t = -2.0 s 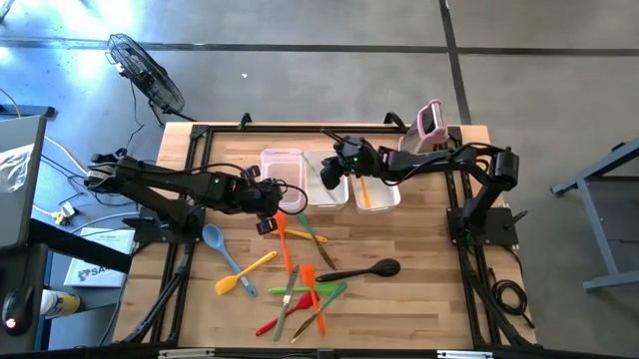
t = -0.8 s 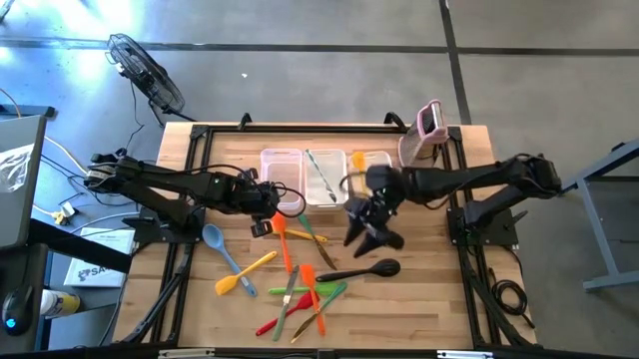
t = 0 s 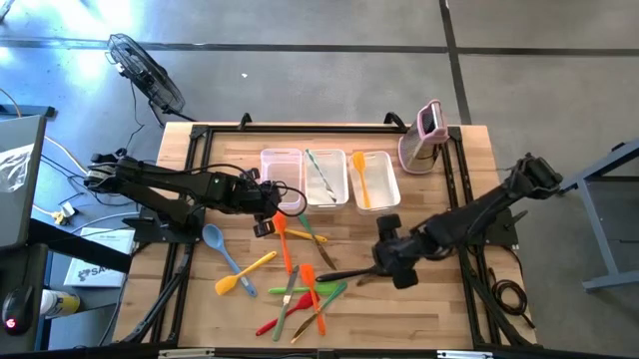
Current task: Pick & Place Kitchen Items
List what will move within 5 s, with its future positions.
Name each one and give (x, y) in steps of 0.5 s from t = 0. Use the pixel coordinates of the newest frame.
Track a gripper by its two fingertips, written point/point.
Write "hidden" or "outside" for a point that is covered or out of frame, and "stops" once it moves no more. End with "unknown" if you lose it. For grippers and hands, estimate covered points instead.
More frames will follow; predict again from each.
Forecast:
black slotted spoon: (359, 271) (359, 271) (359, 271) (364, 271) (369, 271) (374, 270) (402, 270) (394, 258) (355, 260) (337, 253) (332, 250)
robot's left gripper: (273, 198)/(275, 206) (272, 213)/(273, 220) (269, 222)/(269, 230) (264, 236)/(264, 244) (260, 248)/(259, 256) (262, 245)/(261, 253) (266, 234)/(266, 243) (290, 231)/(289, 240) (315, 249)/(312, 260) (325, 257)/(321, 268) (330, 244)/(329, 255)
robot's right gripper: (380, 263)/(376, 248) (374, 279)/(371, 267) (370, 279)/(368, 267) (371, 278)/(370, 267) (371, 267)/(371, 265) (380, 270)/(380, 268) (414, 270)/(414, 269) (401, 259)/(402, 257) (361, 259)/(361, 257) (342, 252)/(342, 251) (339, 248)/(339, 246)

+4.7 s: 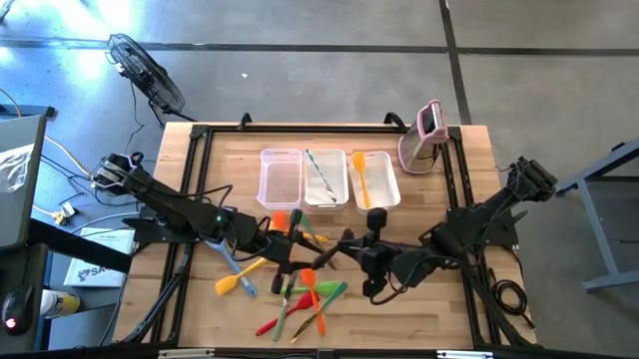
black slotted spoon: (332, 249) (332, 250) (332, 250) (332, 249) (331, 248) (328, 248) (315, 232) (285, 185) (268, 155) (274, 160) (274, 167)
robot's left gripper: (329, 256)/(326, 267) (331, 245)/(329, 256) (331, 247)/(329, 259) (337, 249)/(335, 261) (338, 248)/(335, 259) (338, 247)/(337, 254) (336, 235)/(336, 241) (290, 167)/(293, 173) (272, 143)/(275, 146) (280, 149)/(283, 151) (275, 157)/(278, 160)
robot's right gripper: (339, 248)/(339, 246) (339, 248)/(339, 246) (339, 248)/(339, 246) (338, 246)/(338, 245) (338, 246)/(338, 244) (338, 246)/(338, 246) (341, 246)/(342, 241) (350, 235)/(354, 226) (348, 232)/(352, 223) (345, 240)/(348, 230) (343, 238)/(347, 228)

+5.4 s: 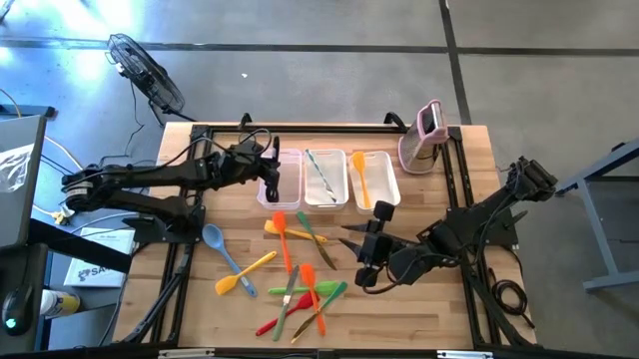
robot's left gripper: (276, 161)/(279, 163) (281, 166)/(284, 168) (281, 167)/(284, 170) (279, 166)/(286, 171) (285, 157)/(290, 163) (258, 191)/(259, 199) (240, 208)/(244, 216) (239, 226)/(245, 234) (249, 259)/(255, 268) (246, 264)/(253, 272) (243, 267)/(251, 275)
robot's right gripper: (340, 239)/(342, 229) (341, 240)/(343, 231) (341, 240)/(344, 230) (341, 240)/(344, 230) (342, 240)/(344, 230) (342, 230)/(345, 220) (339, 220)/(341, 211) (335, 213)/(337, 204) (334, 219)/(335, 210) (341, 249)/(341, 240) (349, 271)/(348, 261)

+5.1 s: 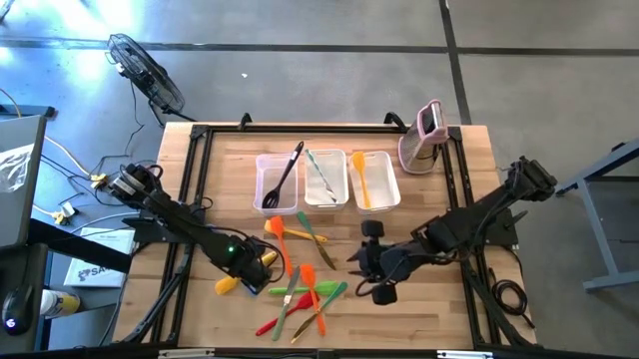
yellow silicone spatula: (245, 273) (245, 273) (245, 273) (246, 272) (255, 266) (288, 243) (327, 270) (339, 278) (344, 277) (349, 276) (360, 272)
robot's left gripper: (243, 267)/(251, 275) (244, 267)/(252, 275) (243, 270)/(251, 278) (247, 273)/(249, 276) (250, 263)/(251, 263) (284, 240)/(284, 240) (339, 270)/(339, 271) (354, 295)/(353, 296) (362, 279)/(362, 280) stops
robot's right gripper: (350, 273)/(348, 263) (351, 274)/(350, 264) (351, 274)/(350, 264) (351, 274)/(350, 264) (351, 276)/(350, 266) (354, 311)/(350, 300) (379, 311)/(377, 299) (373, 296)/(373, 283) (360, 291)/(360, 277) (353, 284)/(352, 272) (351, 278)/(351, 276)

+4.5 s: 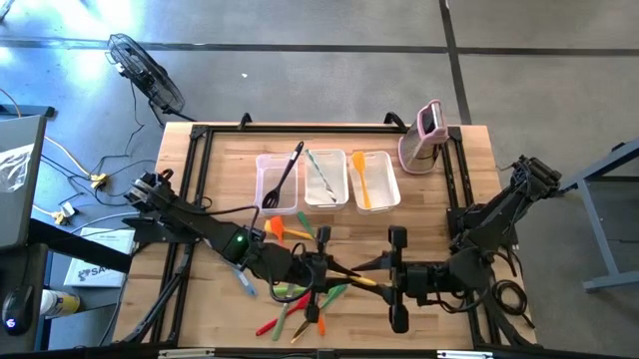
yellow silicone spatula: (349, 276) (360, 272) (371, 268) (378, 242) (386, 199) (392, 173) (391, 169) (387, 178) (386, 184) (385, 188) (386, 191)
robot's left gripper: (362, 278)/(362, 279) (361, 277)/(360, 280) (356, 262)/(356, 273) (331, 266)/(330, 276) (324, 276)/(323, 286) (320, 274)/(319, 284) (314, 275)/(314, 284) stops
robot's right gripper: (353, 284)/(352, 272) (351, 278)/(351, 276) (360, 280)/(360, 278) (379, 250)/(380, 249) (362, 214)/(362, 213) (383, 168)/(382, 167) (380, 179)/(379, 178) (382, 188)/(381, 188) (379, 193)/(378, 192) (381, 198)/(379, 197) (382, 201)/(377, 197)

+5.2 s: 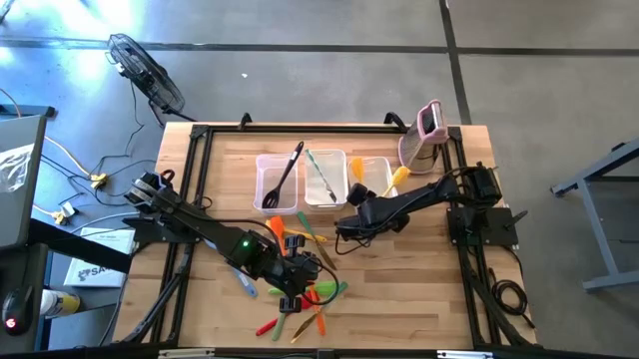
robot's left gripper: (315, 274)/(314, 283) (315, 274)/(314, 283) (314, 274)/(314, 283) (312, 279)/(312, 287) (307, 286)/(308, 294) (287, 292)/(289, 300) (273, 307)/(276, 316) (277, 301)/(280, 310) stops
robot's right gripper: (382, 200)/(375, 196) (372, 181)/(363, 178) (374, 208)/(376, 202) (399, 270)/(401, 257) (386, 306)/(380, 294) (362, 315)/(353, 305) (343, 314)/(335, 306) (341, 306)/(333, 298) stops

